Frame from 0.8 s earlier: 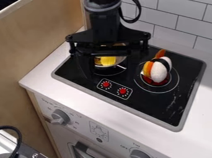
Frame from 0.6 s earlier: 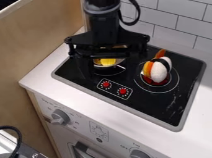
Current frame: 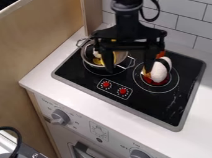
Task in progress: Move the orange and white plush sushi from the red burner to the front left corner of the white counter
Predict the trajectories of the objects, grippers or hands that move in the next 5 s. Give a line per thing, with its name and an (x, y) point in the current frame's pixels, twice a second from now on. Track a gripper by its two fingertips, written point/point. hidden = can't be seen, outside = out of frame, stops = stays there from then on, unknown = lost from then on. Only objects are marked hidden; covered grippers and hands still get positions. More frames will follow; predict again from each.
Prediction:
orange and white plush sushi: (157, 68) (158, 67) (158, 65) (159, 63) (160, 61) (159, 60) (158, 59) (156, 50) (130, 52) (99, 57) (78, 64)
black robot gripper: (110, 73)/(147, 73) (125, 77)/(162, 78) (133, 75)/(167, 76) (141, 73)/(171, 74) (149, 71)/(176, 72) (150, 70)/(173, 71) (151, 69)/(170, 69) (150, 60)/(167, 60) (123, 61)/(140, 63) (90, 67)/(106, 70) (68, 74)/(83, 78)

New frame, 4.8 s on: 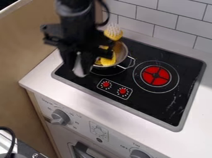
orange and white plush sushi: (80, 61) (75, 69) (71, 76) (70, 83) (67, 88) (68, 88) (70, 89) stops
black robot gripper: (71, 70)/(86, 74) (64, 81)/(78, 85) (61, 90)/(74, 94) (61, 98)/(74, 101) (58, 104)/(72, 107) (58, 104)/(74, 107) (57, 103)/(81, 108) (58, 94)/(90, 101) (63, 81)/(99, 87) (82, 65)/(121, 69) (99, 54)/(138, 57)

